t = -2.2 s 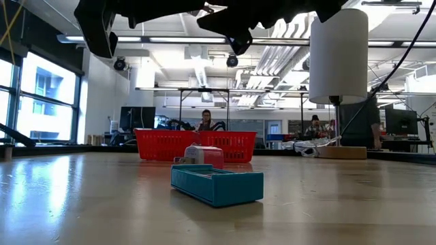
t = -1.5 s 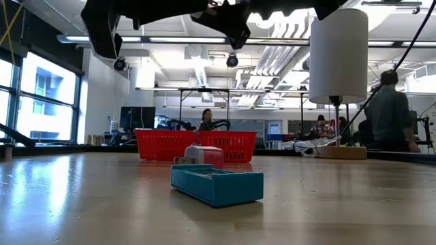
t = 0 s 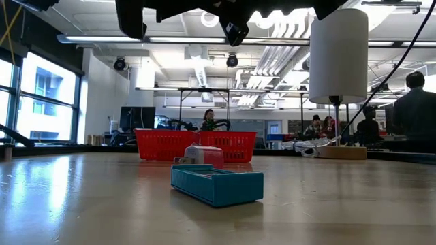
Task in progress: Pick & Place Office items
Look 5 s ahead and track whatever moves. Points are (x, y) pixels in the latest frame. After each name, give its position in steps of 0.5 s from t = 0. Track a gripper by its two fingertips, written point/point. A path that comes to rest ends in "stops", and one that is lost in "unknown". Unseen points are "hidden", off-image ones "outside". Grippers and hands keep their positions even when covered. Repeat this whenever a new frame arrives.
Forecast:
small grey-white office item: (213, 1) (211, 0) (209, 2) (213, 13) (230, 10) (235, 10) stops
robot's left gripper: outside outside outside outside outside (191, 7)/outside (189, 48)/(190, 45) (189, 50)/(190, 44) (192, 43)/(193, 38) (193, 44)/(195, 28) (194, 39)/(197, 19)
robot's right gripper: outside outside/(193, 5) outside/(194, 13) (205, 6)/(202, 18) (222, 12)/(220, 21) (226, 6)/(224, 15) (228, 8)/(226, 17) (228, 8)/(225, 17) (228, 9)/(225, 17) (228, 9)/(226, 18) (225, 6)/(223, 14)

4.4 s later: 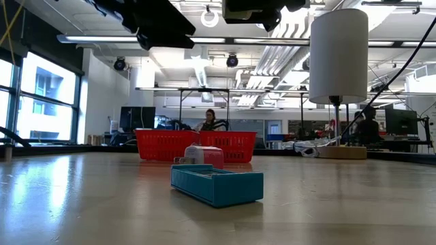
small grey-white office item: (236, 11) (235, 9) (234, 7) (236, 4) (237, 3) (235, 3) (225, 5) (218, 10) (215, 14) (211, 19) (209, 39)
robot's left gripper: (193, 44)/(193, 31) (194, 41)/(198, 20) (205, 23)/(197, 18) outside/(208, 10) outside/(229, 9) outside/(236, 14) outside/(241, 11) outside/(241, 19) (232, 5)/(236, 13) (218, 14)/(223, 21) (209, 35)/(215, 42)
robot's right gripper: (228, 9)/(226, 18) (227, 9)/(225, 17) (224, 2)/(222, 12) outside/(222, 10) outside/(222, 9) outside/(222, 8) (220, 7)/(217, 19) (217, 13)/(213, 24) (215, 17)/(213, 34) (230, 47)/(231, 60) (246, 55)/(249, 65)

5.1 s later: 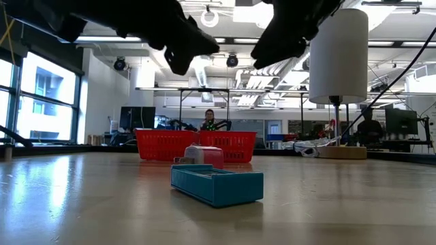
small grey-white office item: (208, 44) (211, 79) (171, 99) (128, 110) (144, 111) (160, 112) (161, 123) (163, 146) (164, 151) stops
robot's left gripper: (209, 39)/(215, 45) (222, 81)/(225, 87) (175, 94)/(176, 96) (121, 112)/(124, 113) (126, 110)/(130, 111) (164, 110)/(168, 109) (166, 121)/(171, 120) (165, 137)/(171, 137) (165, 137)/(171, 137) (165, 136)/(170, 137) (171, 112)/(175, 112)
robot's right gripper: (251, 59)/(254, 68) (259, 66)/(263, 74) (261, 70)/(265, 76) (264, 72)/(268, 78) (263, 72)/(266, 77) (260, 80)/(264, 84) (254, 82)/(257, 90) stops

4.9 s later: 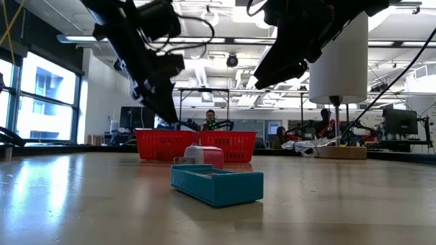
robot's left gripper: (170, 120)/(174, 120) (172, 84)/(174, 84) (163, 65)/(158, 64) (147, 57)/(135, 51) (132, 64)/(117, 54) (132, 64)/(117, 54) (133, 68)/(121, 57) (154, 89)/(140, 83) (201, 89)/(200, 80) (208, 113)/(213, 110) (202, 136)/(207, 137)
robot's right gripper: (254, 78)/(256, 88) (255, 77)/(255, 87) (251, 73)/(251, 82) (255, 71)/(252, 81) (263, 61)/(252, 73) (236, 15)/(227, 17) (225, 59)/(213, 56) (229, 49)/(220, 49) (238, 50)/(228, 52) (247, 37)/(237, 40) (247, 35)/(236, 39)

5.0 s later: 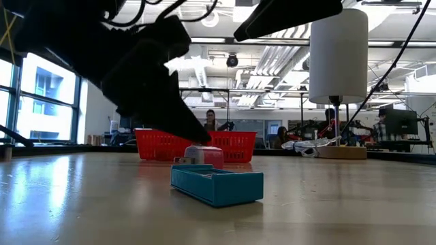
red and white pencil sharpener: (202, 157) (203, 158) (203, 158) (201, 145) (188, 76) (191, 56) (204, 49) (225, 43) (230, 53) stops
robot's left gripper: (202, 136)/(207, 137) (194, 164)/(199, 167) (200, 168)/(205, 172) (201, 161)/(204, 165) (188, 77)/(190, 80) (181, 52)/(183, 57) (203, 48)/(207, 57) (223, 43)/(227, 50) (230, 53)/(233, 60) (230, 55)/(233, 62) (227, 57)/(231, 64)
robot's right gripper: (247, 35)/(236, 39) (246, 34)/(236, 38) (247, 36)/(236, 39) (254, 50)/(244, 51) (277, 34)/(273, 40) outside/(266, 17) (240, 33)/(239, 57) (242, 25)/(239, 52) (236, 31)/(234, 57) (220, 41)/(219, 65) (218, 41)/(216, 62)

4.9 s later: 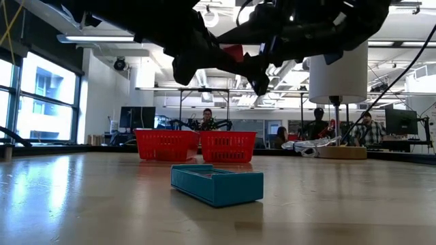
red and white pencil sharpener: (229, 54) (233, 54) (235, 58) (236, 51) (236, 49) (236, 48) stops
robot's left gripper: (227, 56)/(231, 64) (226, 58)/(231, 70) (222, 48)/(229, 61) (211, 35)/(214, 31) (224, 48)/(222, 49) (219, 52)/(219, 57) (224, 39)/(223, 45) (230, 37)/(230, 40) (242, 40)/(246, 49) (243, 39)/(247, 45) (241, 44)/(243, 48)
robot's right gripper: (218, 39)/(216, 62) (221, 45)/(219, 58) (223, 49)/(221, 60) (224, 45)/(221, 56) (224, 39)/(221, 51) (225, 37)/(221, 49) (225, 38)/(221, 50) (223, 34)/(220, 47) (222, 33)/(219, 46) (223, 32)/(220, 45) (224, 26)/(218, 50)

